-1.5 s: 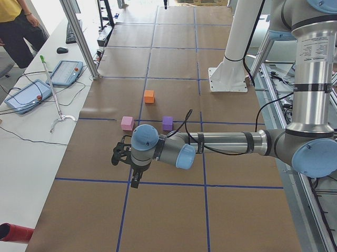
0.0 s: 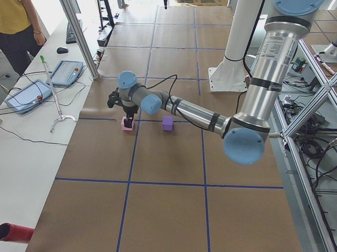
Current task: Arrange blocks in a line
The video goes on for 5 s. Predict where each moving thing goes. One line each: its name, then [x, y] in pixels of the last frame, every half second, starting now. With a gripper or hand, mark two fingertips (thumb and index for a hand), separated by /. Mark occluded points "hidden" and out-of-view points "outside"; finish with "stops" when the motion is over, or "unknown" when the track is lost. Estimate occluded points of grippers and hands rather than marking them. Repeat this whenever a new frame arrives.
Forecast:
orange block: hidden hidden [150, 97] [150, 97] [150, 97] [146, 94] [143, 92] [145, 106] [145, 114] [146, 123] [145, 123]
black robot gripper: [127, 127]/[129, 122] [136, 113]/[137, 108] [145, 98]/[145, 95] [147, 98]/[148, 94] [148, 101]/[149, 96] [145, 98]/[146, 94] [142, 95]/[142, 91] [143, 109]/[144, 105] [144, 117]/[145, 113] [144, 126]/[145, 121] [143, 127]/[145, 122]
human hand on the left: outside outside outside outside outside outside [23, 45]/[21, 49] [19, 48]/[17, 52] [19, 52]/[17, 57] [18, 57]/[16, 61] [18, 57]/[16, 62]
human hand on the right: [38, 44]/[42, 45] [28, 43]/[32, 44] [17, 43]/[22, 44] [19, 39]/[23, 40] [24, 35]/[27, 36] [30, 30]/[33, 32] [36, 25]/[39, 27] [36, 27]/[39, 29] [33, 30]/[36, 31] [30, 32]/[32, 34] [27, 33]/[29, 35]

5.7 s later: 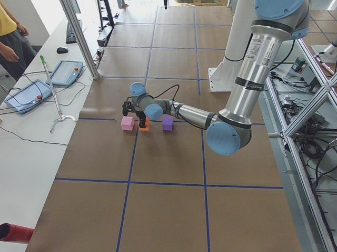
black robot gripper: [142, 128]/[143, 123] [142, 128]/[143, 123] [142, 128]/[143, 123] [143, 129]/[144, 123] [139, 126]/[140, 121] [135, 123]/[136, 118] [131, 125]/[133, 120] [126, 145]/[128, 139] [120, 165]/[123, 158] [117, 180]/[119, 173] [118, 182]/[121, 175]
human hand on the left: [18, 58]/[16, 62] [26, 48]/[24, 52] [30, 41]/[29, 45] [34, 35]/[32, 40] [33, 40]/[31, 45] [32, 46]/[30, 49] [31, 50]/[29, 53] [30, 51]/[27, 55] [29, 53]/[26, 56] [29, 52]/[26, 55] [31, 45]/[29, 48]
human hand on the right: [23, 34]/[25, 36] [26, 29]/[28, 31] [27, 26]/[29, 28] [25, 25]/[28, 26] [29, 26]/[32, 27] [33, 27]/[36, 29] [36, 28]/[39, 30] [38, 29]/[40, 30] [39, 30]/[42, 31] [41, 30]/[44, 31] [45, 26]/[48, 28]

